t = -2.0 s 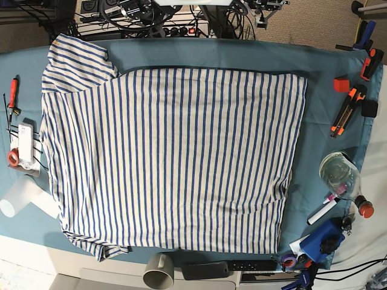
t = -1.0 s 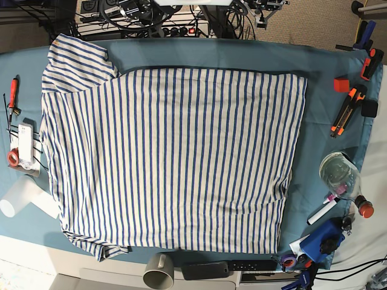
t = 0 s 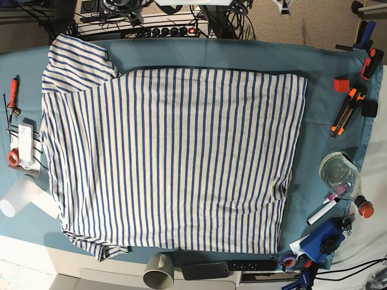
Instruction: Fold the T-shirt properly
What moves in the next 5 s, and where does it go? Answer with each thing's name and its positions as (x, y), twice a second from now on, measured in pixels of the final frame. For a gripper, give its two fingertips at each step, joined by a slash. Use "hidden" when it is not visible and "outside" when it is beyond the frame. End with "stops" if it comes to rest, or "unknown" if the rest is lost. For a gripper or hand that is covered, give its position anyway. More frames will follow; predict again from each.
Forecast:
robot's left gripper: outside outside (285, 1)/(284, 1) (283, 5)/(282, 4) (290, 37)/(289, 37) (298, 67)/(285, 64) (298, 71)/(285, 68) stops
robot's right gripper: outside/(138, 1) outside/(131, 0) (123, 9)/(113, 14) (129, 27)/(118, 33) (126, 34)/(115, 40) (111, 38)/(99, 43) (104, 51)/(86, 57) (46, 71)/(29, 73) (58, 76)/(41, 74) (46, 60)/(35, 56) (48, 57)/(37, 54)

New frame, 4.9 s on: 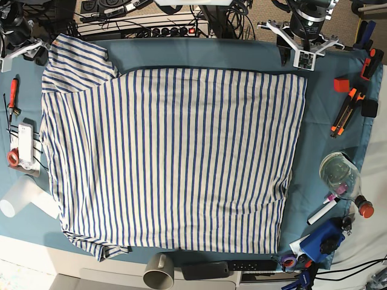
robot's left gripper: (298, 70)/(285, 67) (298, 75)/(285, 72) (298, 77)/(285, 74) (296, 81)/(283, 79) (303, 89)/(286, 86) (323, 86)/(306, 87) (311, 88)/(295, 89) (312, 93)/(296, 94) (301, 87)/(286, 88) (295, 94)/(294, 94) (290, 78)/(289, 78)
robot's right gripper: (48, 57)/(37, 54) (44, 64)/(34, 60) (57, 61)/(49, 56) (76, 67)/(67, 64) (73, 67)/(65, 64) (73, 67)/(65, 64) (74, 67)/(65, 64) (74, 67)/(65, 64) (73, 67)/(65, 64) (69, 64)/(68, 64) (48, 69)/(47, 69)

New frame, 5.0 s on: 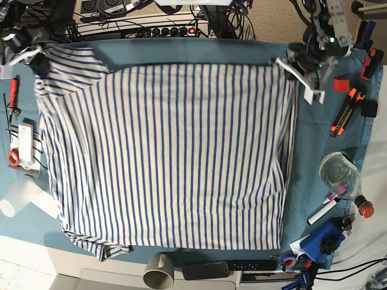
blue and white striped T-shirt: (164, 152) (163, 146) (165, 140) (166, 149) (169, 159) (169, 161) (169, 163) (170, 165) (169, 167) stops
robot's left gripper: (290, 78)/(289, 78) (302, 70)/(301, 69) (316, 80)/(315, 80) (315, 101)/(314, 101) (313, 119)/(312, 119) (292, 140)/(290, 140) (293, 154)/(292, 153) (286, 159)/(285, 159) (281, 172)/(280, 171) stops
robot's right gripper: (48, 69)/(47, 69) (45, 64)/(44, 64) (27, 71)/(25, 71) (22, 84)/(21, 84) (30, 111)/(28, 111) (25, 114)/(23, 113) (29, 118)/(27, 118) (39, 132)/(37, 131) (38, 141)/(37, 140) (39, 142)/(38, 141) (45, 158)/(44, 157)

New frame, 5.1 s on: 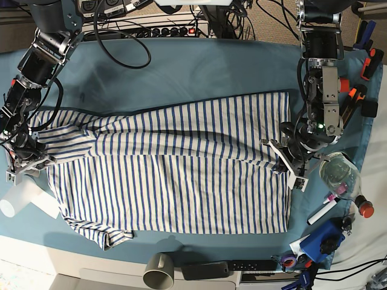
robot's left gripper: (281, 172)/(280, 172) (280, 165)/(279, 165) (280, 170)/(279, 170) (280, 170)/(279, 170) (284, 171)/(274, 169) (287, 180)/(274, 178) (284, 175)/(271, 172) (294, 150)/(282, 148) (326, 128)/(314, 129) stops
robot's right gripper: (45, 160)/(43, 160) (50, 159)/(48, 159) (52, 163)/(51, 163) (54, 169)/(53, 169) (58, 168)/(52, 166) (49, 181)/(38, 179) (39, 175)/(30, 171) (32, 145)/(25, 140) (19, 115)/(13, 109) (36, 119)/(29, 113) (53, 125)/(46, 119)

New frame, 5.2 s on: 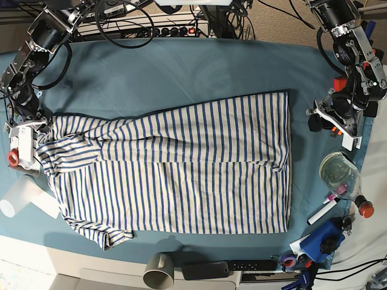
blue and white striped T-shirt: (170, 169) (170, 169) (170, 169) (170, 169) (170, 169) (170, 169) (171, 165) (173, 154) (176, 140) (180, 128) (179, 129)
robot's left gripper: (324, 131)/(312, 132) (305, 138)/(288, 136) (295, 133)/(278, 132) (286, 139)/(271, 139) (283, 138)/(274, 138) (277, 133)/(276, 133) (277, 129)/(276, 129) (292, 111)/(291, 111) (304, 95)/(303, 95) (323, 88)/(321, 88) (321, 93)/(320, 93)
robot's right gripper: (52, 127)/(45, 121) (52, 128)/(44, 121) (50, 124)/(42, 118) (49, 127)/(41, 120) (47, 132)/(43, 129) (49, 125)/(47, 124) (43, 123)/(42, 122) (42, 103)/(41, 102) (41, 83)/(39, 82) (42, 78)/(41, 77) (42, 77)/(40, 76)

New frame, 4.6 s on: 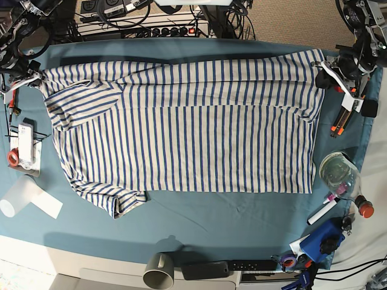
robot's left gripper: (320, 89)/(319, 89) (324, 97)/(318, 96) (332, 107)/(322, 106) (334, 111)/(323, 110) (337, 129)/(327, 128) (326, 142)/(312, 139) (318, 148)/(300, 143) stops
robot's right gripper: (42, 77)/(40, 76) (42, 77)/(40, 76) (29, 82)/(26, 81) (44, 77)/(34, 73) (37, 116)/(28, 111) (51, 152)/(38, 150) (55, 187)/(43, 183) (67, 187)/(57, 182) (77, 175)/(68, 171) (71, 168)/(69, 167) (72, 171)/(70, 170)

